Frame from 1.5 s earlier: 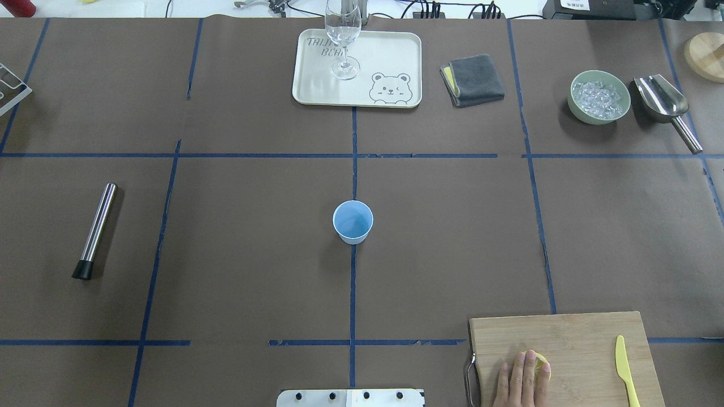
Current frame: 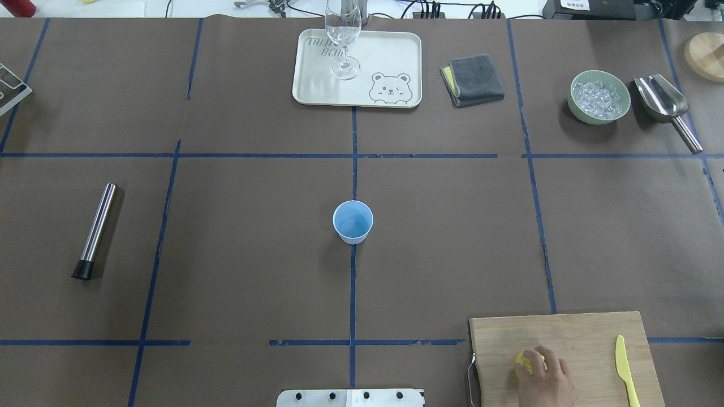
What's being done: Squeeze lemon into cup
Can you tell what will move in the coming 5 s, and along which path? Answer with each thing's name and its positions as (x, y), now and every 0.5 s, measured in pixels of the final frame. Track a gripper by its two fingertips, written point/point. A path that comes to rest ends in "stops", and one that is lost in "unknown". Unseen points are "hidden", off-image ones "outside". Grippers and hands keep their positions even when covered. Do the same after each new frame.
robot's right gripper: outside outside outside (681, 183)/(720, 175) (567, 225)/(606, 223) (498, 293)/(542, 289) (504, 324)/(550, 320) (503, 349)/(549, 342) (509, 359)/(555, 351) (514, 363)/(556, 356) (514, 368)/(555, 360)

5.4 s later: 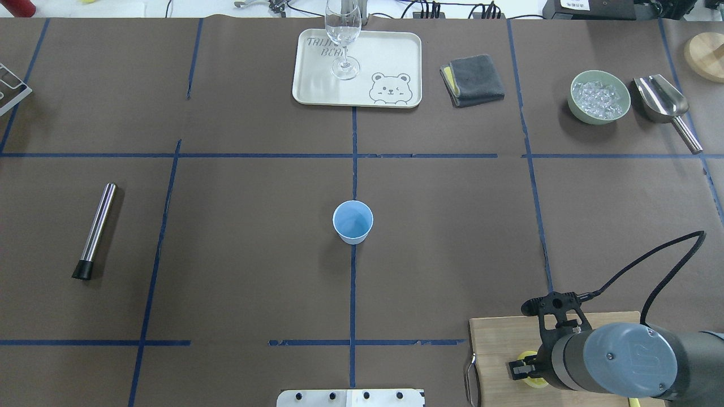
lemon slice: (534, 370) (531, 368) (533, 367) (512, 342) (450, 297) (372, 245) (344, 224) (342, 221) (348, 226) stops
lemon slice: (533, 366) (540, 359) (544, 355) (544, 355) hidden hidden (544, 355) stops
robot's left gripper: outside outside outside outside outside outside outside outside outside (33, 166)/(71, 174) (89, 197)/(129, 204)
robot's right gripper: (517, 368)/(550, 362) (518, 366)/(548, 361) (523, 359)/(543, 356) (502, 332)/(524, 330) (435, 276)/(459, 277) (356, 227)/(382, 232) (331, 210)/(357, 216) (333, 207)/(360, 214) (331, 206)/(366, 215) (372, 195)/(417, 208) (451, 191)/(497, 201)

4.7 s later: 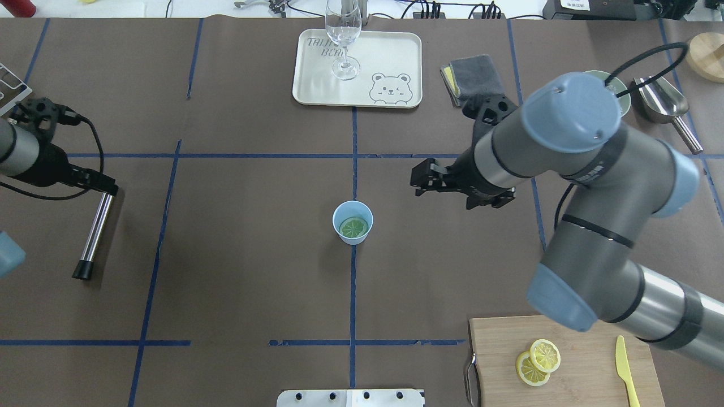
steel muddler with black tip: (96, 231) (96, 231) (99, 230) (146, 219) (194, 208) (249, 186) (316, 148) (337, 168) (346, 177) (351, 184) (356, 189)
robot's left gripper: (75, 183)/(113, 191) (86, 203)/(126, 210) (91, 206)/(120, 213) (110, 210)/(121, 213) (157, 190)/(168, 195) (268, 162)/(279, 169) (329, 115)/(341, 123) (339, 144)/(353, 150) (345, 151)/(360, 157) (348, 159)/(362, 164) (352, 166)/(365, 171)
robot's right gripper: (418, 192)/(464, 204) (456, 191)/(502, 201) (456, 192)/(502, 202) (456, 192)/(502, 202) (456, 191)/(502, 201) (460, 191)/(506, 201) (471, 184)/(517, 195) (493, 175)/(539, 184) stops

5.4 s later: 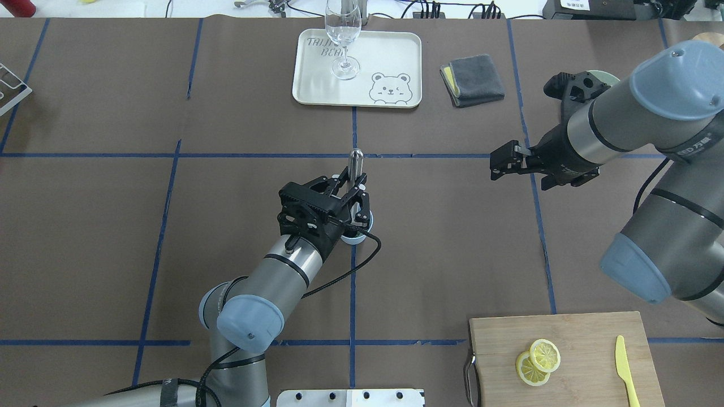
steel muddler with black tip: (356, 192) (357, 195) (359, 193) (358, 162) (332, 128) (275, 129) (208, 156) (142, 187) (103, 198) (83, 202) (77, 204)
robot's left gripper: (352, 171)/(365, 176) (352, 174)/(365, 180) (354, 173)/(368, 179) (360, 150)/(375, 156) (343, 83)/(359, 89) (285, 95)/(298, 100) (213, 130)/(227, 134) (145, 163)/(158, 165) (106, 175)/(120, 176) (85, 183)/(97, 184) (72, 185)/(85, 186)

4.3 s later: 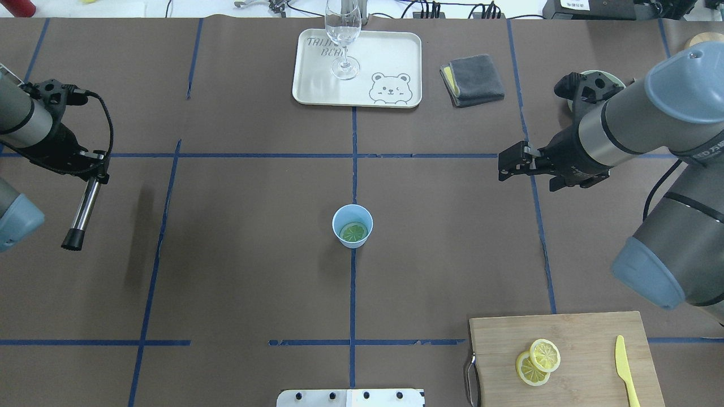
steel muddler with black tip: (86, 201) (80, 203) (74, 205) (70, 208) (75, 213) (78, 214) stops
robot's left gripper: (94, 180)/(106, 181) (75, 184)/(87, 185) (72, 186)/(85, 186) (73, 187)/(86, 187) (80, 192)/(92, 193) (82, 194)/(95, 195) (83, 194)/(97, 195) (73, 182)/(111, 185) (16, 155)/(59, 163) outside outside
robot's right gripper: (503, 177)/(549, 186) (503, 176)/(550, 186) (502, 177)/(549, 186) (502, 177)/(549, 187) (502, 178)/(548, 187) (501, 177)/(548, 187) (501, 177)/(548, 187) (512, 181)/(559, 190) (570, 173)/(617, 174) (662, 157)/(707, 152) outside

